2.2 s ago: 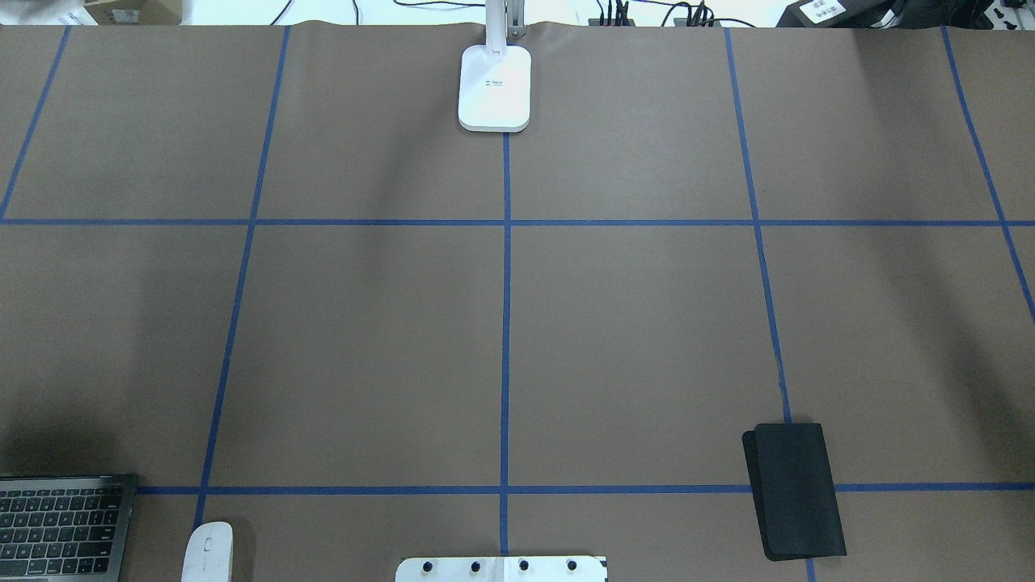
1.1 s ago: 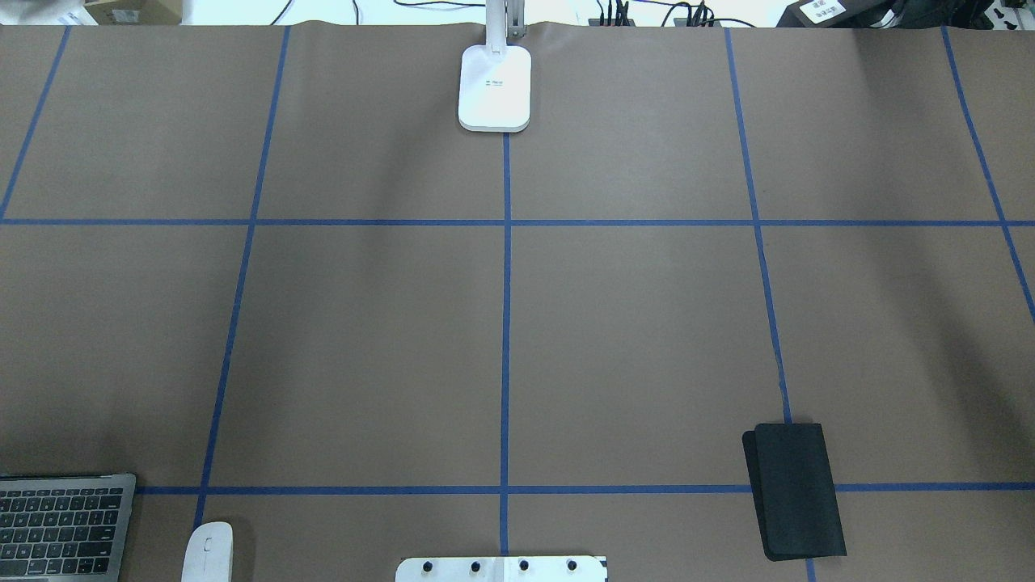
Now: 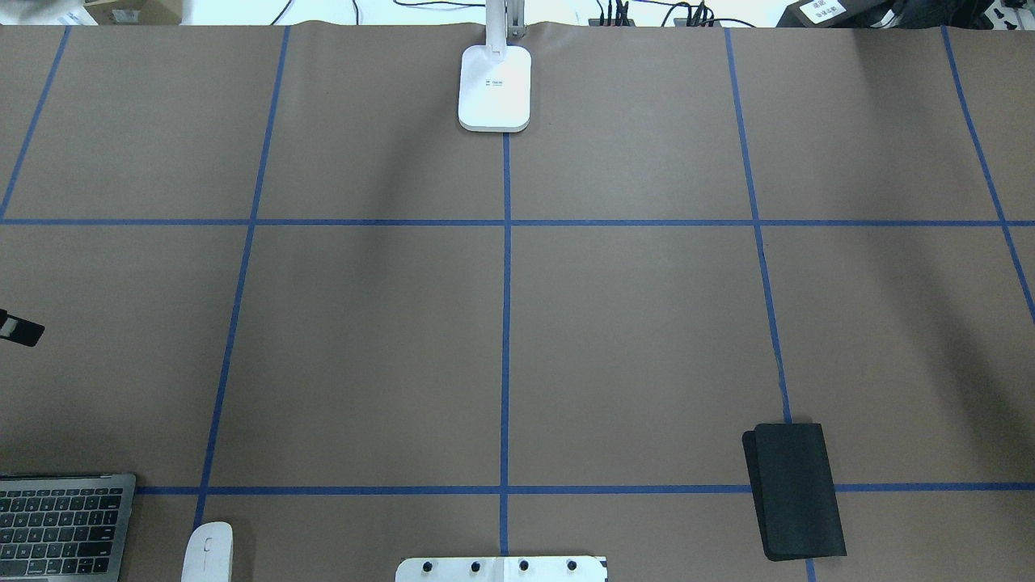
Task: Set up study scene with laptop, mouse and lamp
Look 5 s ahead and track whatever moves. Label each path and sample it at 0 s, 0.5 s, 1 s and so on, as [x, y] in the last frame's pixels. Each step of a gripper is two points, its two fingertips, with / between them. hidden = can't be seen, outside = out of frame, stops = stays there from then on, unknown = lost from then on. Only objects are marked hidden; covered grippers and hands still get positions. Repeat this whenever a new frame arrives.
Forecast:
robot's left gripper: outside/[39, 335] [62, 352]/[90, 390] [42, 384]/[64, 431] [32, 393]/[44, 449] [31, 408]/[37, 469] [26, 427]/[30, 488] [26, 442]/[27, 504] [18, 448]/[13, 514] [14, 452]/[4, 520] [8, 455]/outside [2, 444]/outside

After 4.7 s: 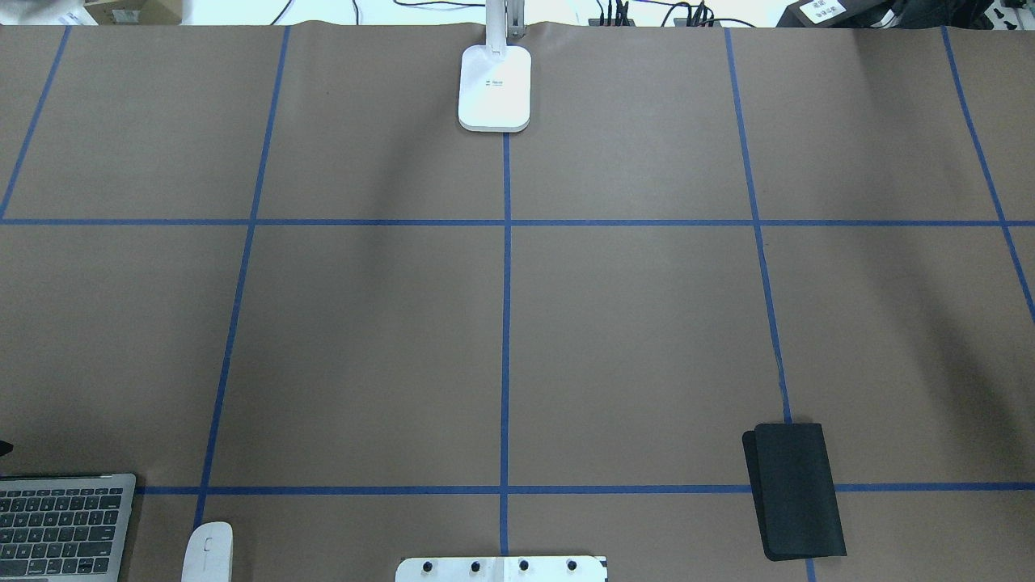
grey laptop: [19, 527] [19, 527] [19, 527] [19, 527] [19, 527] [19, 527] [18, 530] [16, 526] [22, 508] [34, 488] [48, 438]
robot's left gripper: [7, 452]/outside outside outside outside outside outside outside outside outside outside outside

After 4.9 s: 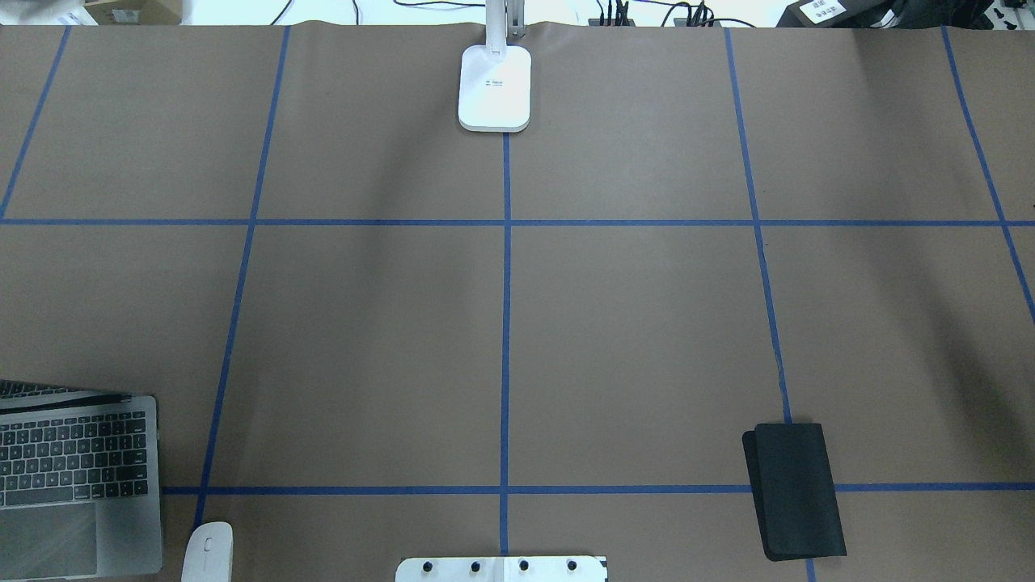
grey laptop: [42, 456] [67, 380] [133, 311] [194, 254] [237, 233] [287, 237] [319, 221] [322, 208] [334, 202] stops
robot's left gripper: outside outside [80, 211]/[79, 215] [163, 155]/[162, 160] [241, 143]/[241, 147] [317, 142]/[317, 146] [336, 130]/[336, 135] [346, 121]/[346, 125] [361, 115]/[361, 119] stops

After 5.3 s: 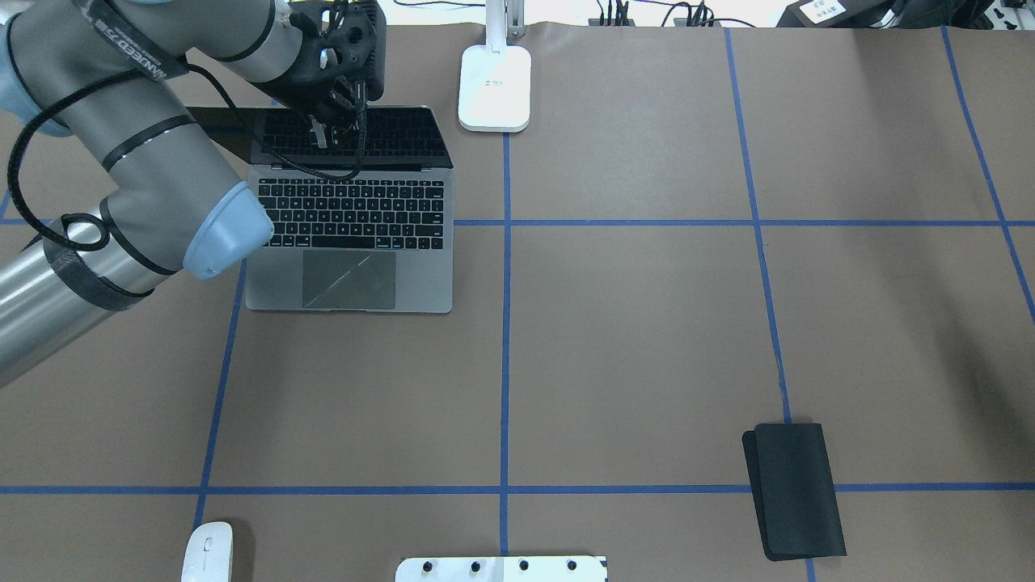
robot's left gripper: [367, 121]/[367, 125] [370, 127]/[370, 131] [369, 123]/[369, 136] [370, 119]/[369, 139] [330, 112]/[333, 155] [157, 125]/[178, 187] outside/[42, 247] outside/[18, 271] [1, 299]/[62, 301] [33, 336]/[95, 333] [56, 392]/[122, 383]
robot's right gripper: outside outside outside outside outside [1009, 217]/outside [953, 305]/[1015, 299] [837, 389]/[899, 386] [827, 439]/[890, 433] [823, 456]/[884, 449] [816, 458]/[874, 449]

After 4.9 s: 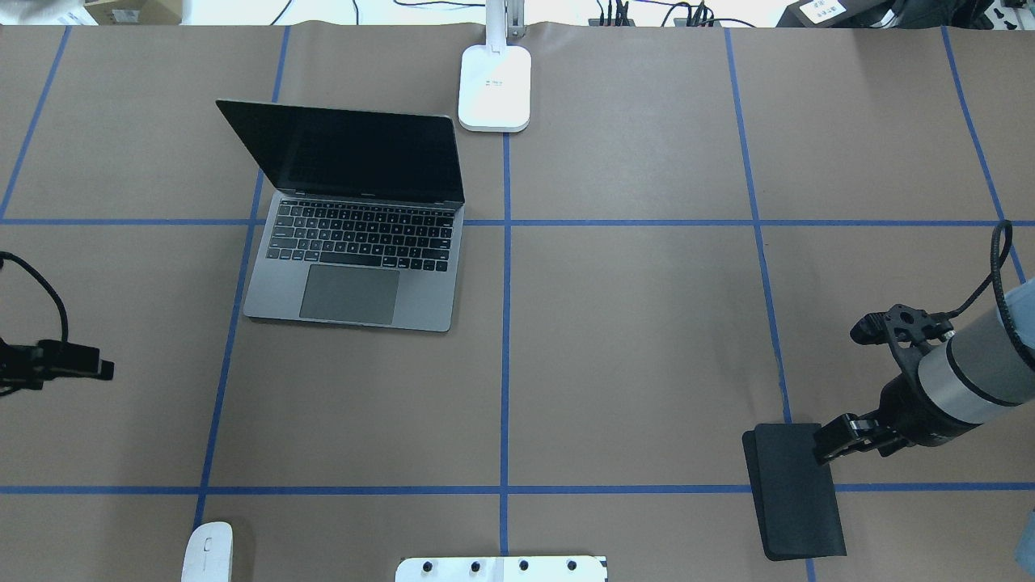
black mouse pad: [794, 491] [794, 491] [794, 491] [794, 491] [794, 491] [794, 491] [791, 495] [789, 495] [788, 466] [780, 415] [726, 311]
robot's left gripper: [46, 377]/[110, 369] [89, 432]/[156, 424] [110, 463]/[178, 456] [120, 476]/[187, 470] [122, 478]/[189, 472] [122, 478]/[189, 472] [122, 477]/[189, 472] [122, 478]/[189, 472] [123, 477]/[190, 472] [120, 479]/[188, 472] [111, 491]/[182, 483]
robot's right gripper: [819, 457]/[877, 449] [806, 460]/[862, 452] [797, 465]/[850, 457] [794, 462]/[844, 454] [798, 464]/[841, 457] [803, 467]/[835, 461] [804, 468]/[828, 464] [813, 466]/[819, 465] [813, 445]/[814, 445] [788, 369]/[789, 369] [733, 278]/[734, 278]

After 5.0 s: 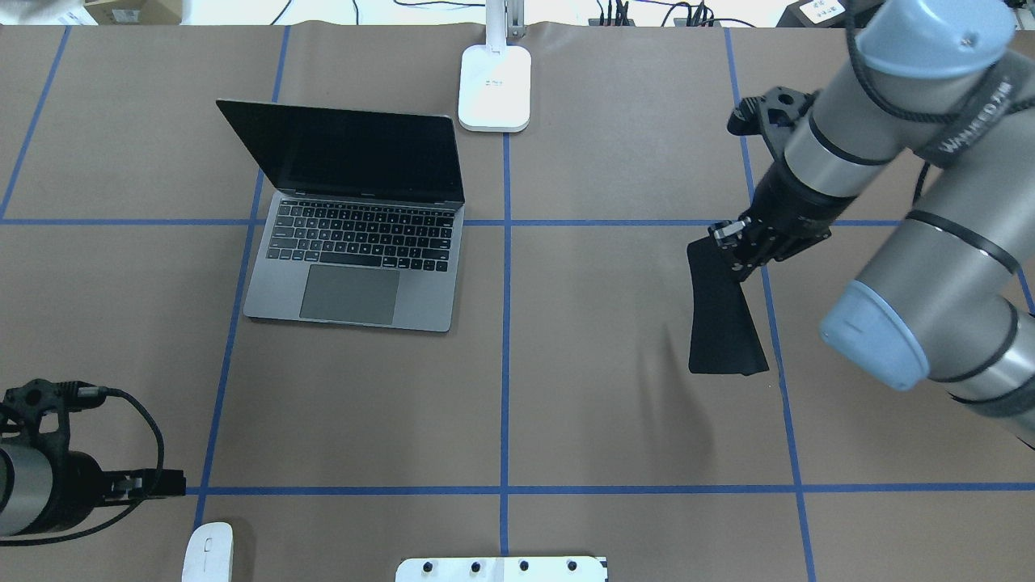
black mouse pad: [724, 307] [666, 240] [637, 182] [620, 178] [601, 193] [604, 211] [607, 229] [610, 243] stops
robot's left gripper: [112, 492]/[182, 485] [123, 529]/[195, 526] [155, 551]/[225, 551] [172, 556]/[242, 557] [170, 554]/[240, 557] [172, 553]/[240, 557] [179, 553]/[241, 557] [185, 560]/[243, 563] [183, 565]/[240, 567] stops
robot's right gripper: [731, 275]/[732, 275] [668, 201]/[670, 200] [634, 136]/[635, 136] [626, 127]/[628, 127] [620, 132]/[632, 129] [599, 131]/[657, 120] [593, 129]/[665, 115] stops

